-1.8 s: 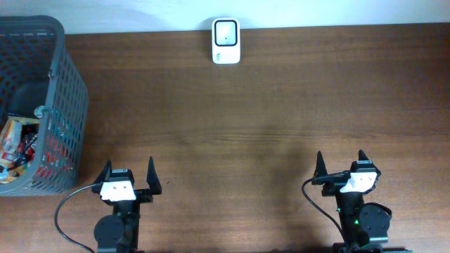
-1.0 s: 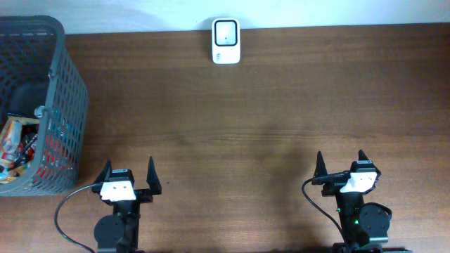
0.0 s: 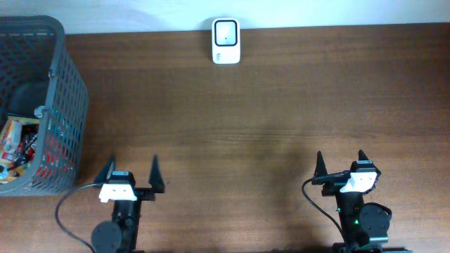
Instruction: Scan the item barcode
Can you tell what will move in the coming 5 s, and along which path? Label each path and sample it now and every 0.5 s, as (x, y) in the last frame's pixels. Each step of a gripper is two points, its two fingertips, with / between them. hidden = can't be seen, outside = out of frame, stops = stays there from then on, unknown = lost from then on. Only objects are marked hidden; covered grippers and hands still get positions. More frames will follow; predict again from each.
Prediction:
blue mouthwash bottle: (56, 124) (56, 124) (56, 124) (56, 124) (56, 124) (56, 124) (56, 124) (27, 70) (59, 20) (168, 50) (268, 98)
robot's left gripper: (114, 155)/(153, 155) (103, 135)/(154, 150) (60, 49)/(114, 46) outside (3, 109)/(34, 92) (33, 117)/(54, 107) (47, 122)/(58, 116) (7, 85)/(20, 79) (17, 6)/(31, 3) (217, 41)/(229, 44) (268, 86)/(277, 92)

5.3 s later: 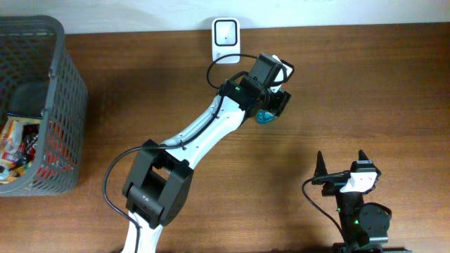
black and red packet: (29, 144) (29, 144) hidden (29, 144) (29, 144) (29, 144) (29, 144) (46, 111) (73, 57) (147, 43) (218, 97)
robot's left gripper: (267, 89)/(286, 100) (252, 66)/(277, 79) outside/(28, 27) outside/(11, 113) (8, 155)/(21, 135) (16, 141)/(16, 141) (18, 169)/(45, 151) (32, 153)/(32, 153) (12, 48)/(12, 48) (153, 36)/(153, 36) (220, 102)/(220, 102)

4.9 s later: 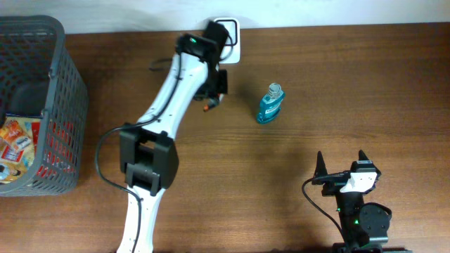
black and red packet: (213, 95) (237, 105) stops
small orange tissue pack: (14, 135) (14, 135) (14, 135) (14, 135) (14, 135) (14, 135) (96, 84) (184, 87) (218, 107) stops
robot's left gripper: (211, 94)/(211, 94) (228, 108)/(250, 107) (151, 47)/(179, 40) outside (7, 144)/(26, 126) (19, 139)/(20, 138) (26, 39)/(27, 38) (201, 93)/(203, 92) (202, 105)/(228, 105) (57, 32)/(97, 20) outside/(25, 109)

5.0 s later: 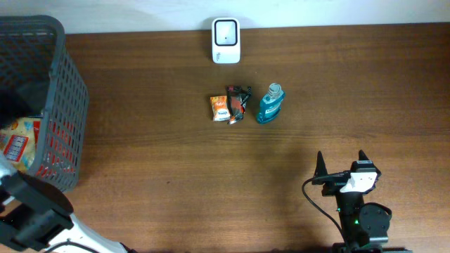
red snack bag: (51, 150) (51, 150) (24, 120) (92, 48) (165, 84) (191, 111) stops
large yellow snack bag: (18, 149) (18, 149) (18, 149) (18, 149) (18, 149) (18, 149) (18, 149) (18, 148) (18, 147) (25, 102) (79, 67)
robot's left gripper: outside/(25, 109) (37, 163)/(61, 150) (39, 145)/(40, 144) (45, 28)/(47, 27) (184, 97)/(186, 97) (172, 89)/(204, 86) outside/(7, 50) (18, 154)/(54, 145) (23, 167)/(32, 165) (2, 87)/(2, 87) (134, 83)/(134, 83)

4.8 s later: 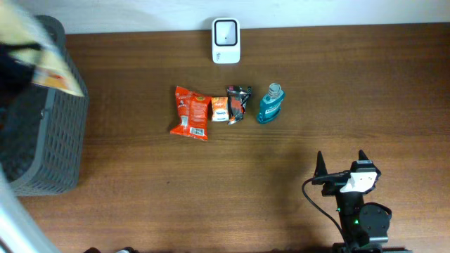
blue mouthwash bottle: (270, 105) (270, 105) (270, 105) (270, 105) (270, 105) (270, 105) (270, 105) (272, 103) (281, 114) (288, 126) (284, 128)
large yellow snack bag: (34, 51) (146, 92) (213, 117) stops
robot's left gripper: (37, 46)/(37, 46) (196, 115)/(196, 115) (185, 115)/(218, 105) (114, 110)/(155, 98) stops
robot's right gripper: (321, 152)/(358, 151) (321, 152)/(358, 151) (321, 152)/(358, 151) (321, 152)/(358, 151) (298, 163)/(328, 145) (300, 142)/(333, 123) (259, 99)/(284, 89) (270, 94)/(286, 86) (276, 94)/(283, 92) (285, 102)/(292, 100) (268, 102)/(292, 99)

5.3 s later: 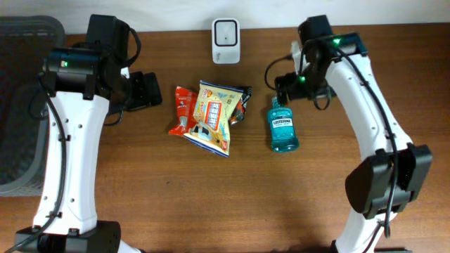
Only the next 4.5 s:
blue mouthwash bottle: (283, 126) (283, 126) (282, 126) (279, 118) (267, 94) (248, 65) (229, 35) (228, 30) (231, 31) (287, 30)
robot's right gripper: (279, 101)/(312, 96) (270, 128)/(299, 123) (273, 131)/(298, 128) (268, 130)/(287, 127) (252, 58)/(273, 56) (215, 44)/(234, 42) (216, 32)/(236, 32) (225, 33)/(242, 34) (226, 24)/(241, 32) (252, 17)/(267, 26)

